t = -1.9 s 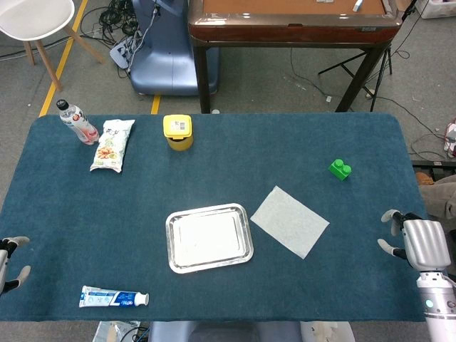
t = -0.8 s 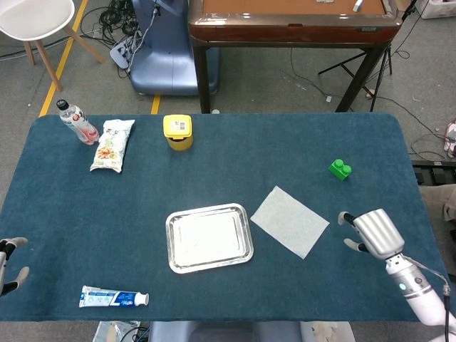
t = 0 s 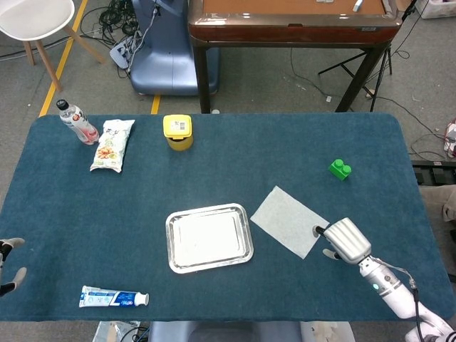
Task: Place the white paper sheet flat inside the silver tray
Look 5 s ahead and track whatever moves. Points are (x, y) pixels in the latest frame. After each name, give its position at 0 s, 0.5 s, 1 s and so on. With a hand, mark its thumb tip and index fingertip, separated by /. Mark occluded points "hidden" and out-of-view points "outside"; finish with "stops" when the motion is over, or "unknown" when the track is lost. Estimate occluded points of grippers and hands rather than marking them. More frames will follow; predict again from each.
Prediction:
white paper sheet: (290, 222) (290, 222) (290, 222) (290, 222) (289, 220) (287, 218) (284, 215) (284, 213) (283, 208) (279, 199) (263, 197)
right robot hand: (323, 251)/(316, 236) (317, 251)/(309, 238) (313, 253)/(305, 239) (310, 253)/(301, 239) (307, 251)/(299, 236) (304, 247)/(296, 233) (300, 243)/(294, 234) (299, 236)/(296, 232) (302, 225)/(300, 221) (302, 215)/(301, 209) (286, 212)/(284, 207)

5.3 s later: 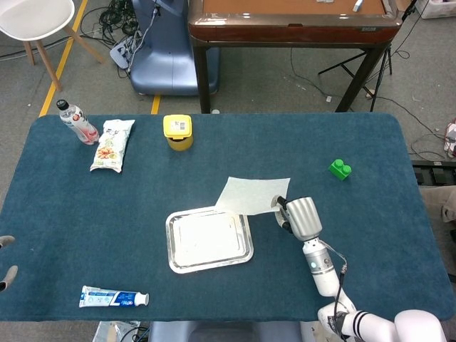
white paper sheet: (252, 196) (239, 212) (229, 226) (224, 234) (221, 239) (215, 237) (211, 236) (209, 238) stops
right robot hand: (276, 210)/(273, 205) (262, 223)/(259, 218) (257, 234)/(254, 229) (256, 240)/(253, 235) (255, 242)/(252, 238) (251, 240)/(246, 236) (247, 238)/(243, 234) (251, 240)/(239, 229) (251, 239)/(236, 224) (246, 236)/(231, 223) (238, 239)/(222, 228)

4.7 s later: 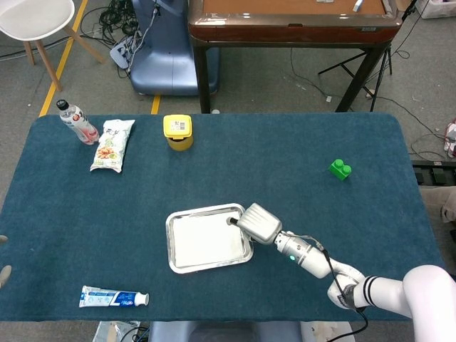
left robot hand: (9, 266)/(7, 239) (7, 266)/(4, 239) (4, 267)/(1, 239) (3, 267)/(0, 240) (1, 268)/(0, 240) (0, 269)/(0, 241) outside outside outside outside outside
right robot hand: (244, 236)/(228, 222) (234, 241)/(219, 232) (231, 247)/(217, 240) (233, 251)/(219, 245) (234, 251)/(220, 245) (234, 251)/(221, 244) (234, 250)/(221, 243) (233, 249)/(220, 241) (232, 248)/(220, 240) (232, 245)/(219, 238) (234, 241)/(221, 232)

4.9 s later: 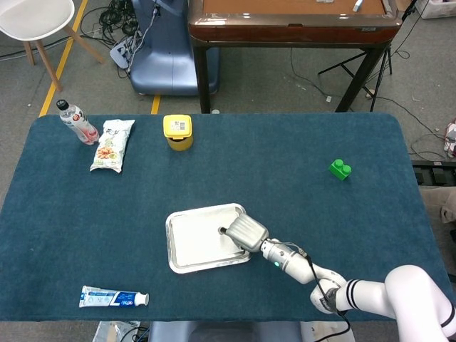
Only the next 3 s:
right robot hand: (234, 241)/(221, 232) (234, 242)/(222, 233) (234, 243)/(222, 235) (234, 243)/(222, 234) (242, 232)/(230, 222) (275, 225)/(265, 208) (316, 234)/(307, 204)

